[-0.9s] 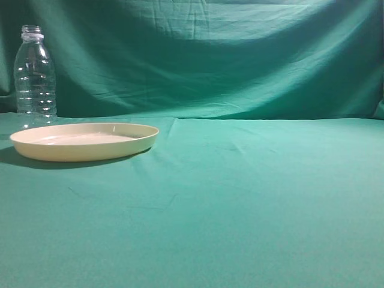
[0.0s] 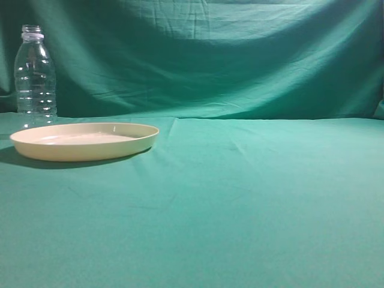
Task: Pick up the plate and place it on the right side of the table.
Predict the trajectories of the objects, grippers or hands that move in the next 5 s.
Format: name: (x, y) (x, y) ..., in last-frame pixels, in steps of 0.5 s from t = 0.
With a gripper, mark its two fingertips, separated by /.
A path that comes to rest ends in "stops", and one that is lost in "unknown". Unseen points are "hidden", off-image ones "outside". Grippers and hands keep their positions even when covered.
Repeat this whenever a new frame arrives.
cream round plate: (85, 142) (85, 142) (85, 142) (85, 142) (85, 142) (85, 142) (85, 142) (117, 126) (246, 111) (332, 115) (345, 146)
black robot gripper: outside outside outside outside (192, 60)/(204, 61) (143, 120)/(180, 118) (146, 137)/(166, 140) (175, 109)/(182, 109) (296, 82)/(302, 81) (375, 85)/(379, 84) (383, 124)/(383, 124)

